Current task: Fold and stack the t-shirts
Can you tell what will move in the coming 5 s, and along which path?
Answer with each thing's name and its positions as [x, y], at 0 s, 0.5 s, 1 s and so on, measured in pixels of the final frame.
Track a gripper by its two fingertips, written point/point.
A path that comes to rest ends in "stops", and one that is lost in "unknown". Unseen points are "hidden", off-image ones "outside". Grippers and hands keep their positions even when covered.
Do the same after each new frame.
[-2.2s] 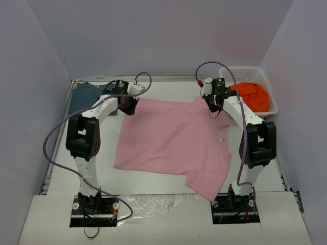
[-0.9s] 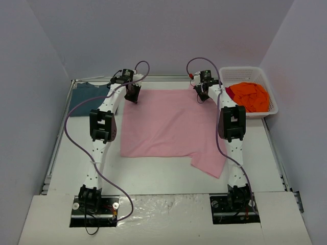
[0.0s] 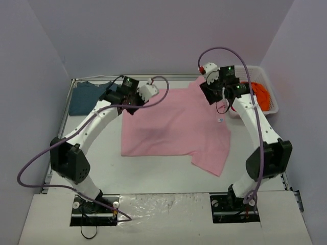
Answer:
robot's left gripper: [133, 107]/[134, 109] [121, 144]/[122, 148] [124, 151]/[126, 156] [124, 153]/[125, 157] [126, 154]/[126, 154] [125, 152]/[125, 152] [113, 149]/[113, 149] stops
robot's right gripper: [207, 100]/[214, 95] [212, 127]/[221, 122] [218, 130]/[228, 126] [221, 131]/[231, 127] [221, 132]/[231, 128] [225, 150]/[228, 144] [214, 169]/[215, 162] [204, 178]/[204, 170] [201, 183]/[202, 175] [202, 186]/[202, 178] [202, 179]/[202, 178]

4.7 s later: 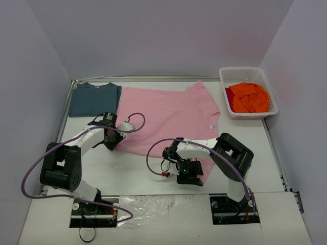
robot's left gripper: [113, 148]/[113, 148] [113, 148]/[113, 148] [115, 151]/[115, 151] [116, 150]/[116, 150] [114, 152]/[114, 152] [113, 145]/[113, 145] [114, 140]/[114, 140] [116, 133]/[116, 133] [116, 132]/[116, 132] [111, 128]/[113, 131] [109, 140]/[111, 143]
robot's right gripper: [202, 185]/[202, 177] [202, 179]/[202, 179] [200, 168]/[200, 168] [211, 163]/[211, 163] [216, 145]/[216, 145] [214, 136]/[214, 136] [212, 128]/[212, 128] [209, 125]/[209, 125] [207, 125]/[207, 125] [203, 117]/[205, 114] [216, 125]/[221, 120]

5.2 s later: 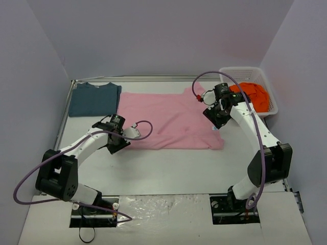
pink t-shirt: [169, 120] [169, 120] [169, 120] [169, 120] [169, 120] [169, 120] [169, 120] [170, 121] [170, 123] [170, 127] [169, 132]
robot's left gripper: [112, 148]/[114, 151] [112, 145]/[114, 149] [111, 145]/[113, 149] [112, 147]/[112, 147] [112, 147]/[112, 147] [112, 147]/[112, 147] [112, 147]/[112, 147] [111, 146]/[111, 146] [108, 148]/[108, 148] [107, 151]/[107, 151] [105, 159]/[106, 162]
robot's right gripper: [217, 127]/[221, 122] [214, 132]/[219, 127] [214, 132]/[220, 128] [217, 143]/[222, 139] [218, 149]/[223, 145] [218, 151]/[221, 148] [221, 150]/[222, 150] [224, 149]/[224, 149] [225, 147]/[225, 147] [227, 149]/[227, 149] [227, 155]/[229, 153]

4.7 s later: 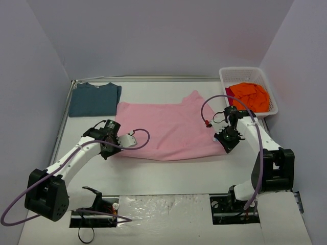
robot's left gripper: [107, 154]/[107, 154] [106, 153]/[107, 157] [116, 112]/[119, 114] [122, 104]/[124, 107] [119, 103]/[120, 104] [120, 107]/[120, 108] [120, 109]/[120, 109] [121, 109]/[121, 109] [121, 105]/[121, 105] stops
robot's right gripper: [227, 152]/[227, 152] [228, 153]/[230, 151] [215, 116]/[218, 114] [209, 114]/[212, 112] [210, 117]/[213, 115] [211, 121]/[214, 119] [212, 121]/[214, 119] [209, 100]/[212, 98] [200, 98]/[203, 98] [199, 96]/[202, 96] [201, 99]/[201, 99]

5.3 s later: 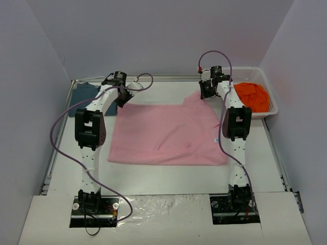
pink t-shirt: [169, 134] [170, 131] [170, 133] [170, 135] [170, 138] [170, 140] stops
robot's left gripper: [122, 106]/[122, 106] [120, 106]/[120, 106] [119, 110]/[119, 110] [116, 113]/[116, 113] [115, 117]/[115, 117] [115, 121]/[115, 121] [115, 129]/[115, 129] [117, 133]/[117, 134] [115, 128]/[115, 129] [109, 121]/[110, 122] [103, 127]/[104, 128]
robot's right gripper: [201, 98]/[201, 98] [205, 92]/[205, 92] [208, 99]/[208, 99] [211, 103]/[211, 103] [213, 111]/[213, 111] [214, 118]/[214, 118] [213, 127]/[213, 127] [209, 136]/[211, 135] [207, 134]/[211, 132] [205, 132]/[209, 130] [197, 131]/[200, 129]

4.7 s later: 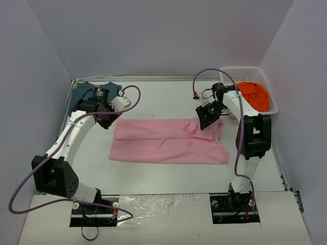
robot's left gripper: [108, 125]/[109, 126] [102, 126]/[103, 127] [102, 128]/[103, 129] [102, 128]/[104, 129] [102, 128]/[104, 129] [103, 128]/[105, 130] [103, 128]/[105, 130] [103, 128]/[105, 130] [105, 129]/[107, 131] [117, 134]/[119, 136] [128, 139]/[128, 139]
robot's right gripper: [201, 130]/[205, 127] [194, 133]/[197, 130] [190, 135]/[192, 133] [189, 136]/[189, 136] [189, 140]/[189, 140] [186, 141]/[186, 141] [183, 144]/[184, 143] [180, 148]/[181, 147] [193, 136]/[194, 135] [216, 140]/[219, 139] [219, 145]/[219, 145]

